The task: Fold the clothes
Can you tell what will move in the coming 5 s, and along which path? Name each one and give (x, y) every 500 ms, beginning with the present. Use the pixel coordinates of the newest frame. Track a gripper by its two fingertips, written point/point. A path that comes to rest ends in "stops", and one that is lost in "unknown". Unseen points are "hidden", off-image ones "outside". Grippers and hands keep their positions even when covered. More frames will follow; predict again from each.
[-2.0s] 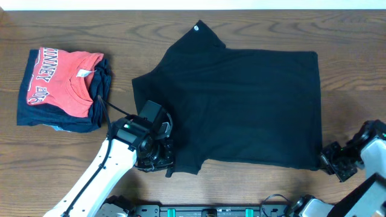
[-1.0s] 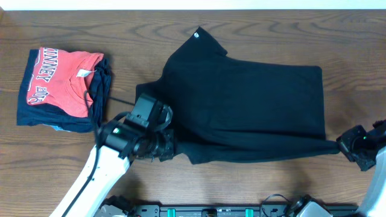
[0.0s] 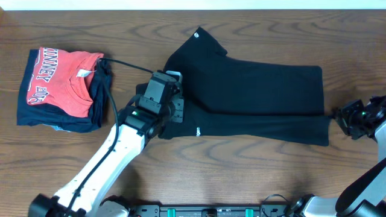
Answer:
black t-shirt: (233, 98) (233, 98) (233, 98) (231, 99) (229, 101) (227, 102) stops
robot's left gripper: (176, 100)/(183, 101) (154, 119)/(175, 123) (162, 127)/(170, 129) (154, 129)/(155, 129) (153, 129)/(154, 129) (147, 122)/(148, 122) (141, 122)/(148, 122) (153, 113)/(168, 115) (176, 122)/(194, 129) (189, 121)/(189, 121) (192, 103)/(194, 104)
robot's right gripper: (334, 109)/(338, 119) (323, 112)/(332, 130) (319, 126)/(330, 143) (315, 125)/(326, 137) (314, 144)/(319, 149) (320, 156)/(320, 156) (324, 156)/(330, 162) (321, 136)/(332, 146) (319, 134)/(331, 146) stops

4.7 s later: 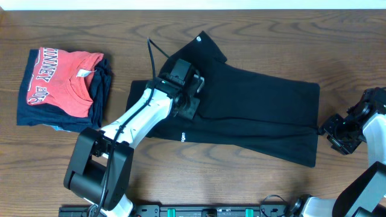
robot's left gripper: (193, 107)/(193, 107) (185, 114)/(199, 120) (186, 119)/(201, 128) (190, 126)/(191, 126) (194, 111)/(195, 112) (194, 91)/(196, 92) (163, 106)/(180, 115) (140, 119)/(152, 119) (147, 119)/(148, 119) (138, 117)/(139, 117) (132, 117)/(138, 117)
robot's right gripper: (319, 133)/(332, 145) (319, 133)/(332, 145) (319, 133)/(332, 145) (319, 133)/(332, 146) (318, 132)/(332, 145) (319, 132)/(333, 145) (316, 132)/(333, 148) (308, 147)/(320, 160) (309, 154)/(311, 157) (321, 157)/(321, 157) (317, 150)/(328, 162)

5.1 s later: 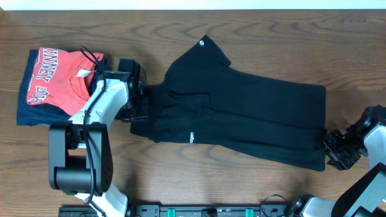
black t-shirt: (232, 108) (232, 108) (232, 108) (232, 108) (231, 109) (231, 110) (231, 111) (230, 112) (230, 112) (227, 116) (223, 122)
robot's left gripper: (135, 118)/(143, 118) (144, 120)/(159, 121) (152, 123)/(152, 123) (152, 121)/(152, 121) (152, 123)/(165, 124) (147, 120)/(148, 120) (136, 116)/(153, 117) (133, 101)/(151, 102) (138, 128)/(157, 126) (147, 148)/(147, 148) (144, 161)/(144, 161)
robot's right gripper: (317, 149)/(327, 161) (308, 142)/(317, 153) (317, 155)/(328, 169) (318, 166)/(319, 166) (318, 166)/(318, 166) (317, 169)/(317, 169) (316, 167)/(323, 176) (330, 125)/(339, 137) (316, 133)/(329, 148) (302, 148)/(312, 162) (307, 158)/(314, 171)

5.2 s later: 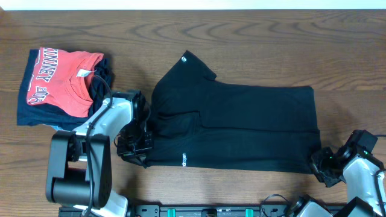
black t-shirt: (222, 123) (223, 125) (223, 125) (223, 125) (223, 125) (223, 125) (223, 124) (223, 126) (223, 126) (223, 130) (224, 136)
robot's left gripper: (143, 162)/(144, 162) (137, 159)/(150, 157) (144, 63)/(158, 64) (169, 56)/(182, 60) (183, 54)/(199, 60) (190, 60)/(191, 60) (183, 49)/(184, 49) (181, 61)/(182, 61) (180, 67)/(181, 67) (178, 69)/(179, 69) (166, 98)/(166, 99)
robot's right gripper: (311, 164)/(314, 171) (331, 147)/(340, 163) (335, 102)/(348, 116) (330, 101)/(344, 115) (333, 103)/(347, 118) (336, 99)/(353, 113) (335, 83)/(350, 93) (311, 77)/(325, 84) (306, 84)/(315, 88) (307, 88)/(307, 88) (318, 89)/(318, 89)

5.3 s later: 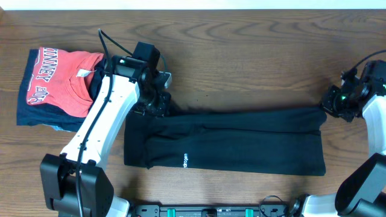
black t-shirt: (224, 140) (224, 142) (224, 143) (224, 143) (221, 142) (213, 139) (202, 135) (198, 135) stops
robot's left gripper: (161, 114)/(162, 114) (163, 137)/(163, 137) (157, 147)/(168, 149) (158, 143)/(175, 144) (171, 144)/(175, 145) (146, 134)/(148, 134) (134, 131)/(137, 130) (129, 127)/(133, 126) stops
robot's right gripper: (321, 105)/(321, 105) (328, 127)/(328, 127) (327, 133)/(338, 140) (314, 126)/(330, 136) (316, 128)/(331, 143) (308, 131)/(322, 144) (282, 134)/(295, 141) (266, 138)/(276, 144) (273, 147)/(273, 147) (274, 142)/(289, 151) (275, 151)/(275, 151)

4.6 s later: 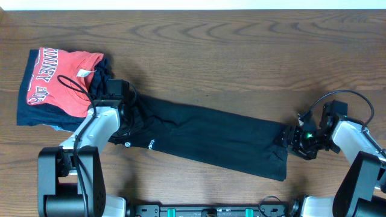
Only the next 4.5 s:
black t-shirt: (197, 136) (197, 136) (212, 129) (221, 126) (205, 125) (200, 125) stops
robot's left gripper: (127, 128)/(135, 125) (127, 128)/(135, 125) (134, 118)/(151, 113) (135, 112)/(154, 108) (135, 113)/(154, 111) stops
robot's right gripper: (276, 144)/(288, 151) (275, 151)/(275, 151) (302, 136)/(302, 136) (297, 121)/(297, 121) (249, 119)/(249, 119) (230, 113)/(234, 115) (219, 118)/(234, 121) (219, 117)/(231, 114) (226, 118)/(226, 118) (224, 116)/(224, 116)

